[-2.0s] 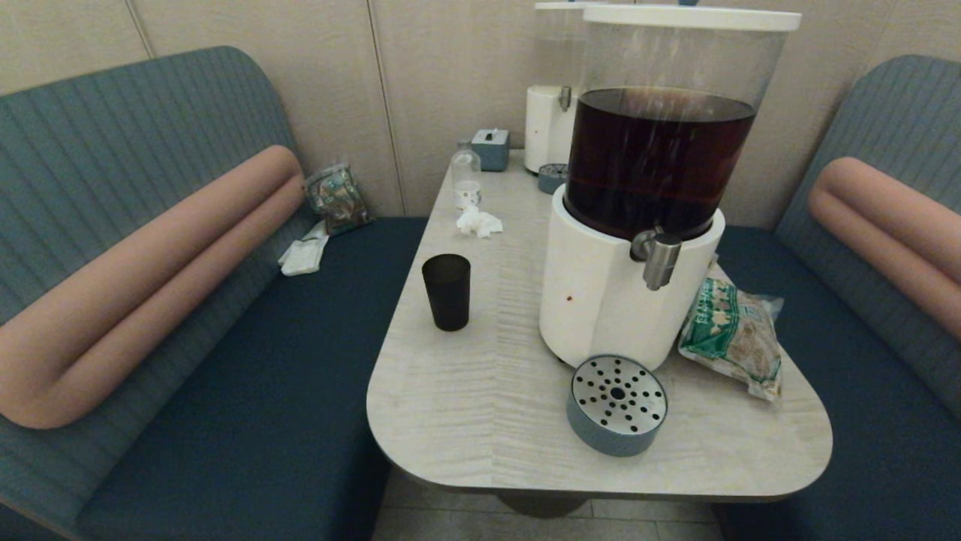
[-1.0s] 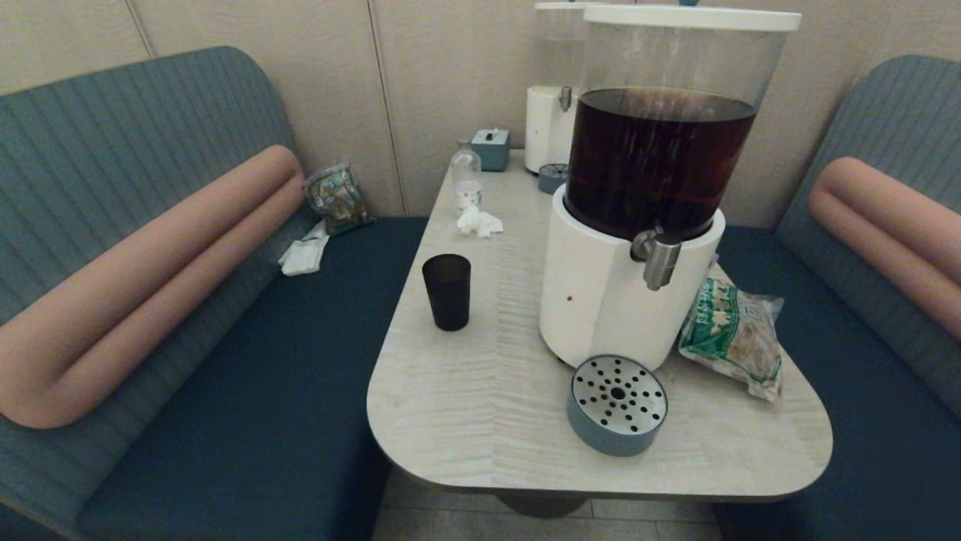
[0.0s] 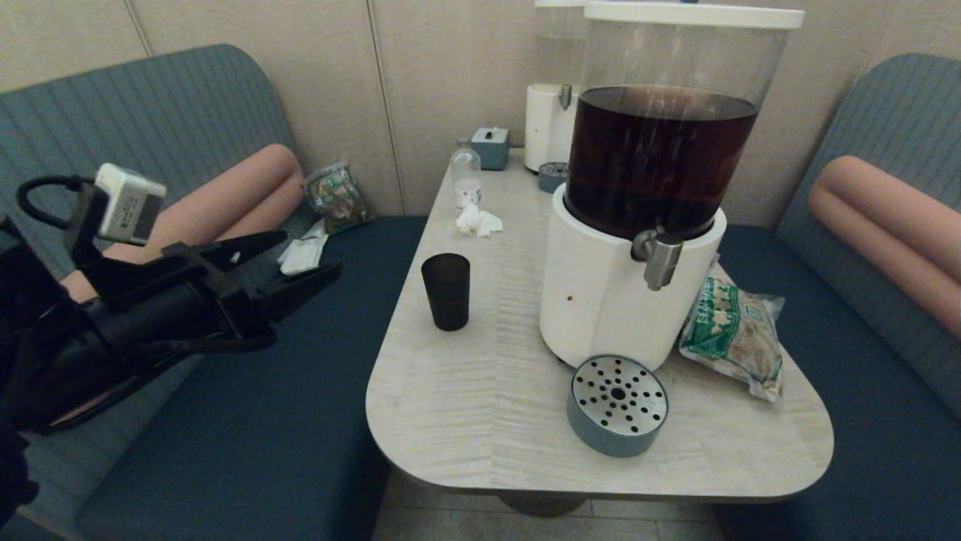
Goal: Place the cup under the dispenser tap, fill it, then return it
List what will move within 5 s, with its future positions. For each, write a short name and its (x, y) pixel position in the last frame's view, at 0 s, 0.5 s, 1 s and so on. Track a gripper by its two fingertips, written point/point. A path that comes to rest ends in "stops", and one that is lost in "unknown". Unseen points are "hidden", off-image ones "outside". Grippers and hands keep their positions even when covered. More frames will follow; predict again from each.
left gripper: (287, 236)/(341, 269) (345, 277)/(387, 316) (373, 277)/(409, 314) (386, 273)/(421, 305) (401, 271)/(435, 302) (424, 270)/(452, 307) (435, 265)/(462, 304) (438, 264)/(463, 304) (441, 269)/(460, 301) stops

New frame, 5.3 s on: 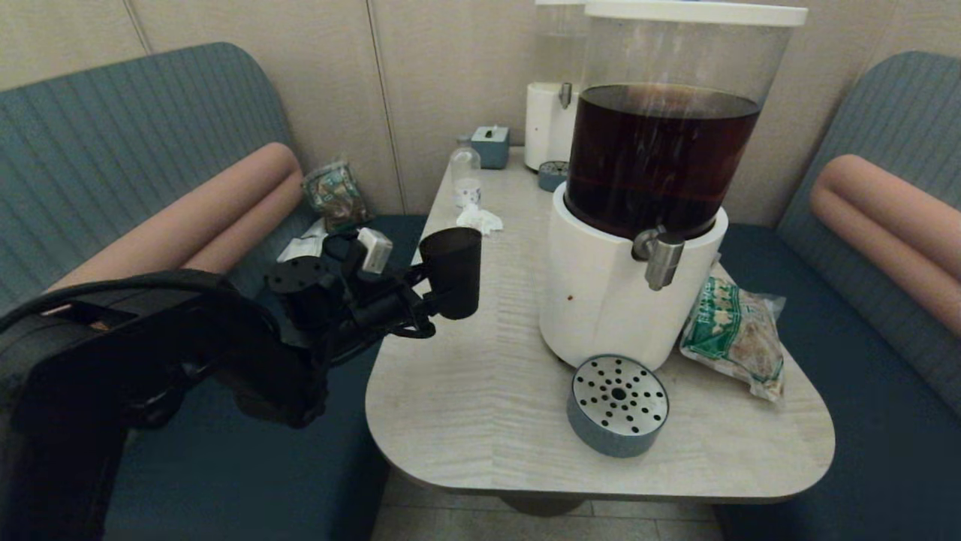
black plastic cup: (452, 272) (548, 298) (593, 327) (606, 347) (616, 354) (624, 358) (630, 361) stops
left gripper: (438, 264)/(453, 296) (541, 286)/(561, 323) (585, 311)/(605, 355) (598, 329)/(619, 372) (607, 336)/(628, 380) (613, 341)/(641, 387) (617, 346)/(654, 395) (609, 353)/(653, 407) (594, 357)/(643, 417) (575, 364)/(623, 425) outside

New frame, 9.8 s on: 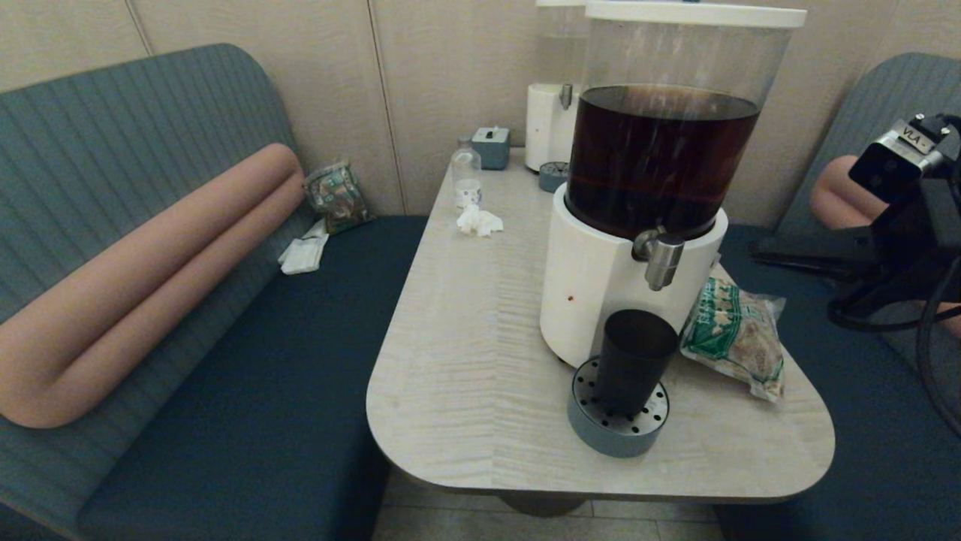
right gripper: (752, 257)/(752, 248) (706, 236)/(706, 228) (696, 225)/(697, 218) (689, 225)/(690, 218) (680, 224)/(681, 217) (668, 229)/(670, 221) (661, 231)/(662, 223) (651, 237)/(653, 229) (648, 233)/(649, 226) (642, 223)/(643, 216) (672, 215)/(674, 207)

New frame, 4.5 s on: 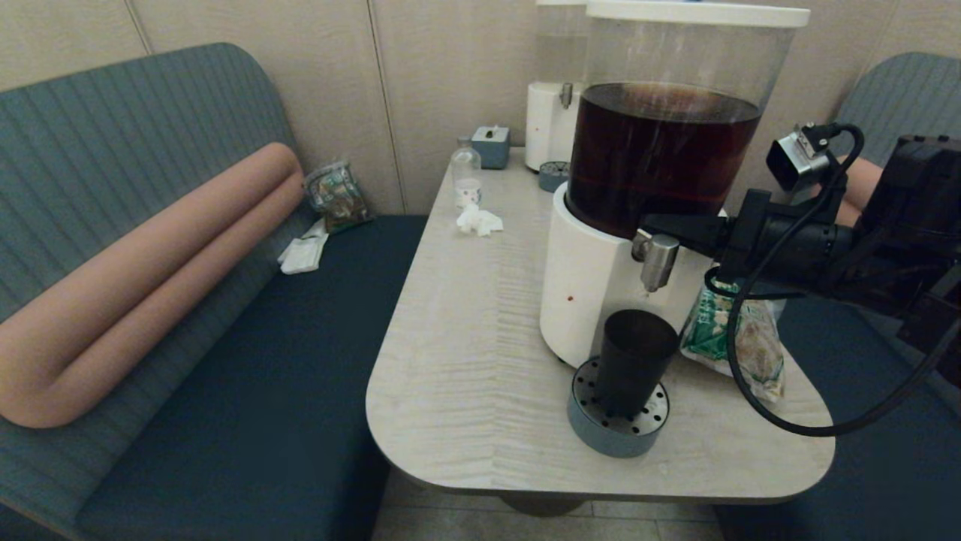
right gripper: (640, 224)/(641, 216) (670, 215)/(672, 208) (701, 206)/(703, 199) (734, 203)/(736, 195) outside outside outside outside outside outside outside

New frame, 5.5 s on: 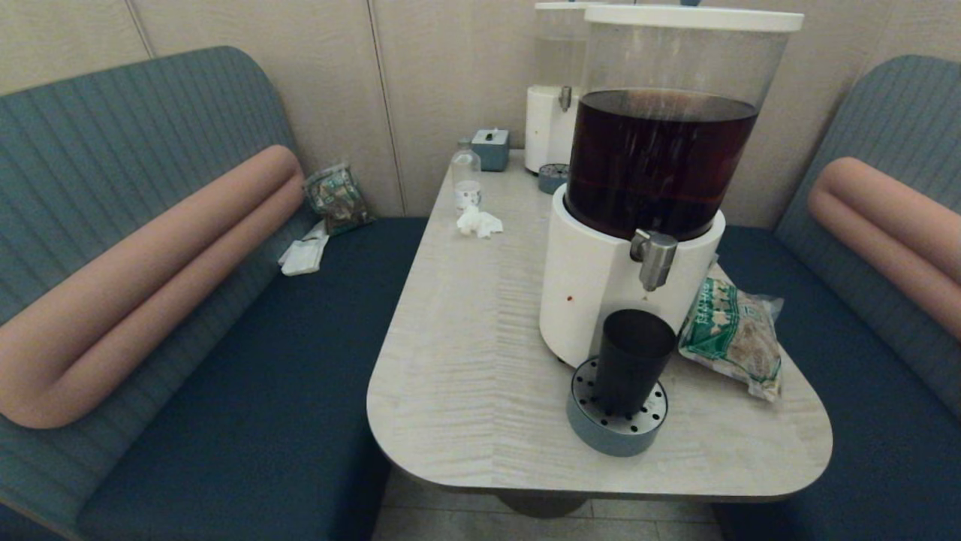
left gripper: outside outside (302, 163)/(308, 174) (494, 298)/(498, 305) (514, 259)/(518, 267) (547, 222)/(552, 229) (590, 216)/(595, 222) (620, 217)/(625, 223) (637, 214)/(641, 220) (646, 217)/(650, 223) (655, 220)/(658, 226)

